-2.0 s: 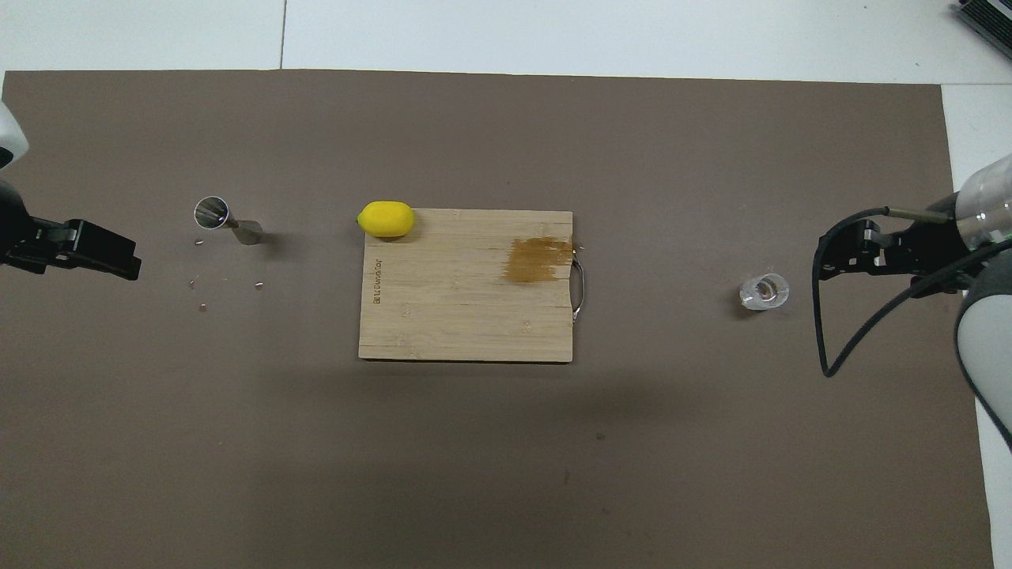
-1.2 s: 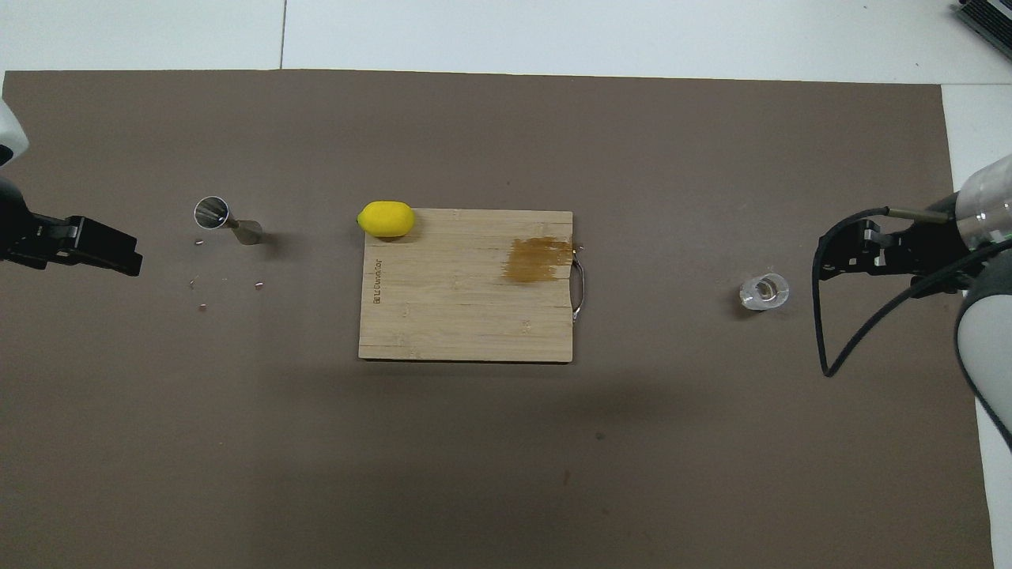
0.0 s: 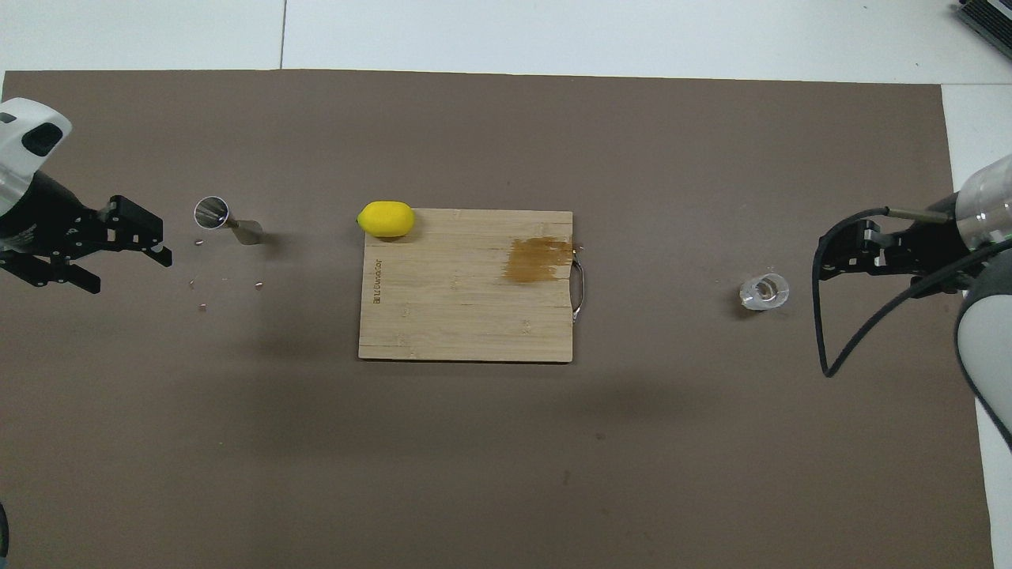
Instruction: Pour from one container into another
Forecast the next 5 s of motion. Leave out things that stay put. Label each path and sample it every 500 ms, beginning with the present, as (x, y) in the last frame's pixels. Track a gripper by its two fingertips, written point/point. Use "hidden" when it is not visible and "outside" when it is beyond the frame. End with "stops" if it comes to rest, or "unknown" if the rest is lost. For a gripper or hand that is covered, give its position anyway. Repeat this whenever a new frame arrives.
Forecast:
metal jigger: (226, 220) (226, 220) (226, 220) (226, 220) (226, 220) (226, 220) (226, 220) (226, 220) (227, 220) (233, 220) (257, 218)
robot's left gripper: (164, 258)/(97, 285) (138, 209)/(117, 274) (162, 216)/(167, 277) (168, 207)/(187, 260) (174, 198)/(198, 248) (188, 192)/(213, 243) (195, 192)/(221, 241) (198, 193)/(224, 239) (203, 196)/(225, 235) (213, 202)/(227, 228) (239, 196)/(250, 225)

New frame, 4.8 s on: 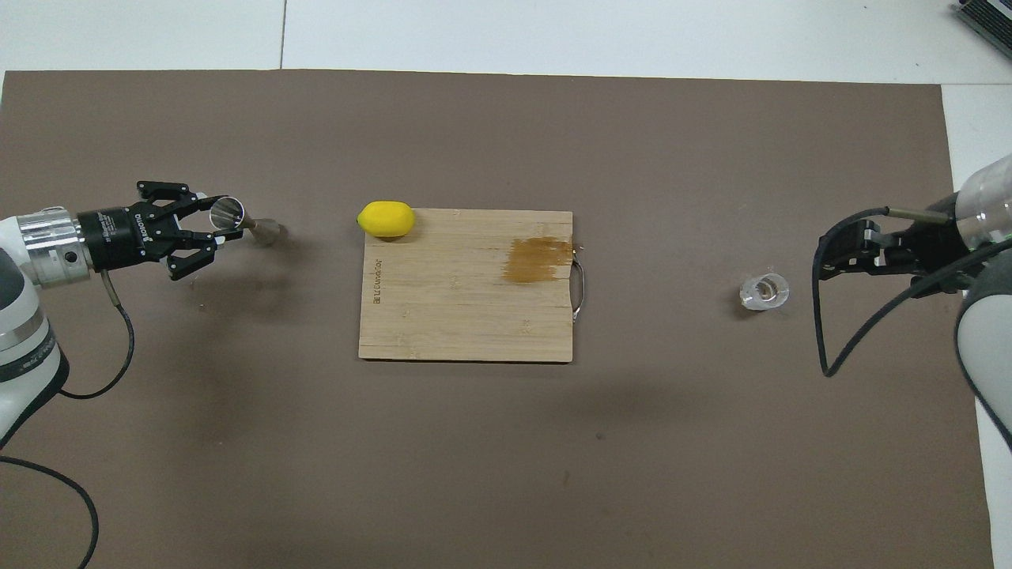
metal jigger: (242, 220) (287, 214) (352, 212) (476, 222) (525, 244) (530, 241) stops
robot's left gripper: (226, 201)/(238, 228) (283, 187)/(292, 219) (385, 192)/(395, 225) (471, 198)/(488, 228) (518, 230)/(538, 255) (522, 225)/(541, 250) (523, 227)/(542, 253) (518, 223)/(545, 261) (515, 207)/(551, 259) (492, 182)/(512, 247) (411, 157)/(402, 227)
robot's right gripper: (911, 287)/(824, 271) (911, 287)/(824, 271) (911, 287)/(824, 271) (917, 292)/(829, 276) (926, 290)/(845, 266) (907, 295)/(851, 236) (870, 288)/(843, 222) (832, 278)/(824, 219) (808, 300)/(809, 245) (792, 319)/(795, 266) (773, 316)/(779, 267)

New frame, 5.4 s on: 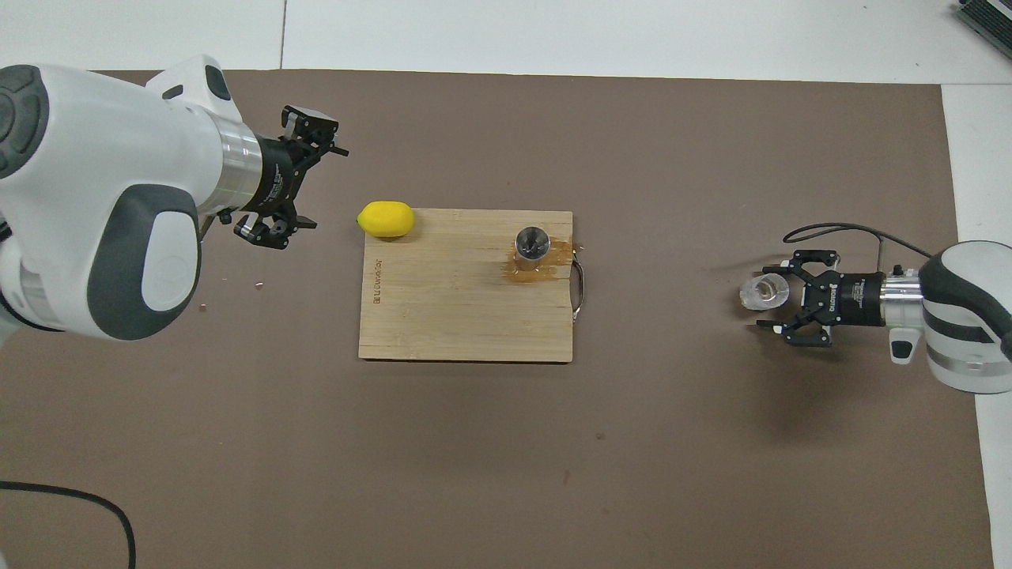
small clear glass: (764, 292) (764, 290) (760, 278) (737, 252) (689, 225) (635, 215) (587, 217) (572, 215) (560, 226) (556, 238) (558, 240)
robot's left gripper: (339, 152)/(311, 218) (226, 179)/(172, 227) (171, 215)/(99, 239) (163, 261)/(78, 260) (157, 267)/(72, 265) (128, 268)/(36, 268) (133, 273)/(43, 273) (128, 280)/(38, 280) stops
robot's right gripper: (756, 321)/(761, 273) (748, 311)/(754, 271) (751, 298)/(756, 269) (716, 267)/(720, 237) (674, 245)/(678, 214) (626, 240)/(628, 208) (587, 240)/(588, 207) (570, 237)/(569, 205) (567, 244)/(562, 211) (571, 255)/(563, 223) (574, 254)/(566, 223)

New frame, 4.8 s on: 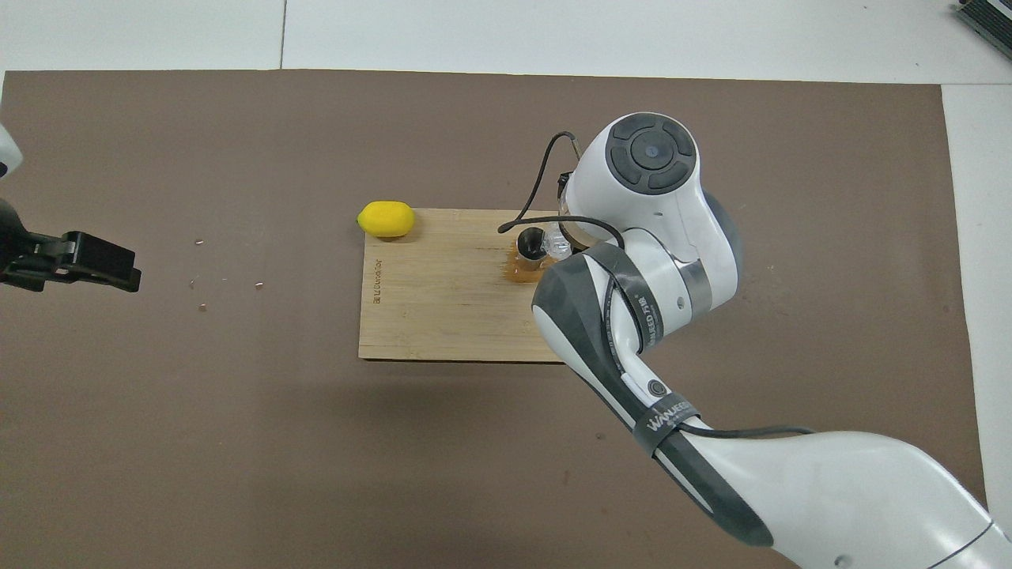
small clear glass: (558, 242) (555, 236) (551, 229) (573, 213) (638, 202) (712, 248) (746, 280) (754, 290) stops
robot's right gripper: (574, 255)/(566, 224) (571, 250)/(563, 218) (562, 250)/(556, 218) (576, 238)/(573, 205) (631, 226)/(631, 195) (702, 268)/(701, 238) (735, 296)/(732, 267) (743, 315)/(741, 276) (783, 326)/(778, 272) (809, 317)/(782, 262) (750, 312)/(697, 279)

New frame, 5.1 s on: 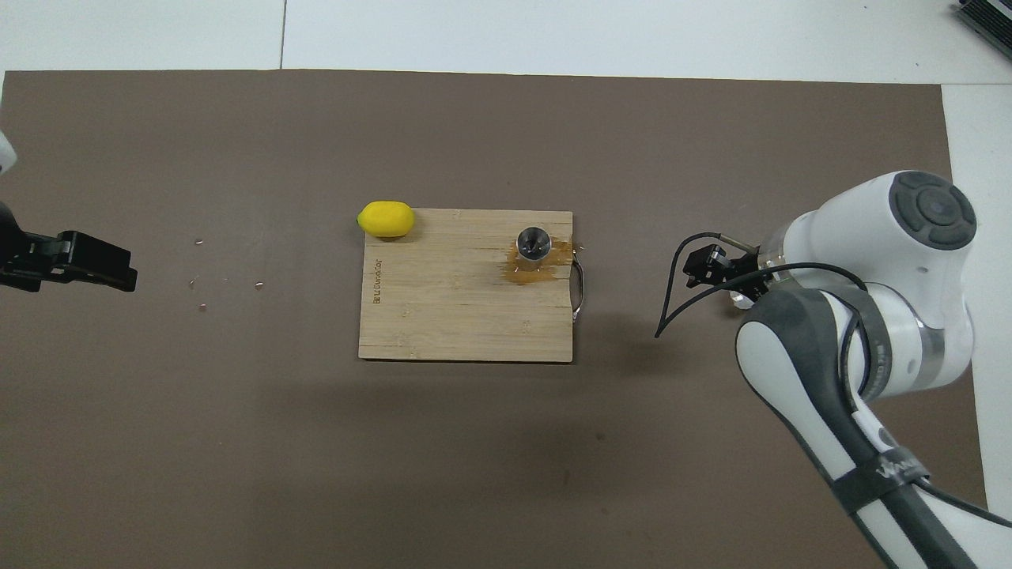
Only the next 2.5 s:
robot's right gripper: (749, 310)/(692, 282) (808, 275)/(737, 262) (877, 243)/(795, 225) (905, 277)/(821, 257) (901, 275)/(818, 262) (898, 276)/(815, 263)

